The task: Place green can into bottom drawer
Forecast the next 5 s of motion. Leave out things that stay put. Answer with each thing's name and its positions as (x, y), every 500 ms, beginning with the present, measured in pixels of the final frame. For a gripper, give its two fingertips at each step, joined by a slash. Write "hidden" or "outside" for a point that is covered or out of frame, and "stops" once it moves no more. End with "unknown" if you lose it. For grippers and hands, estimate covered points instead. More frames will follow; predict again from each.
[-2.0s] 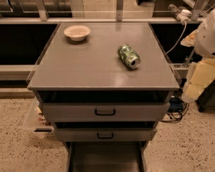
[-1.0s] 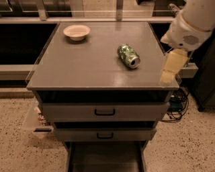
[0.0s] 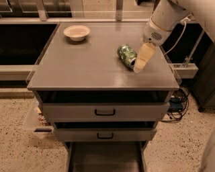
green can: (129, 56) (129, 56) (129, 56) (128, 56) (127, 56) (126, 56) (125, 56) (127, 58) (131, 60) (141, 72) (150, 84)
robot gripper: (137, 71)/(138, 63) (131, 69)/(134, 61) (125, 67)/(129, 59) (121, 66)/(126, 58) (119, 67)/(125, 58) (118, 67)/(124, 58) (118, 67)/(122, 60) (119, 67)/(123, 61) (125, 69)/(128, 62) (131, 79)/(135, 75) (137, 90)/(141, 87)

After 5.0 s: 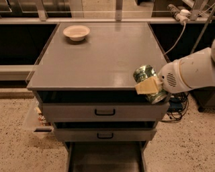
green can: (150, 84) (155, 104) (159, 125) (162, 139) (159, 139) (149, 146) (144, 151) (143, 155) (138, 161) (137, 162) (134, 162)
robot gripper: (137, 90)/(141, 87) (142, 109)/(145, 107) (147, 127)/(150, 127) (152, 139)/(154, 141) (149, 140)/(151, 142) (140, 145)/(142, 149) (136, 150)/(138, 154) (135, 153)/(137, 158) (131, 158)/(133, 163) (130, 159)/(132, 164) (127, 160)/(129, 165)

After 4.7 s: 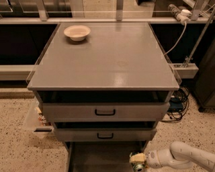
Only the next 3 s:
green can: (137, 162) (132, 162) (128, 163) (126, 163) (126, 163) (122, 164) (108, 167)
robot gripper: (130, 160)/(132, 165) (125, 160)/(127, 165) (122, 161)/(124, 166) (120, 162)/(122, 166) (120, 162)/(122, 166) (119, 160)/(124, 168) (117, 155)/(132, 171)

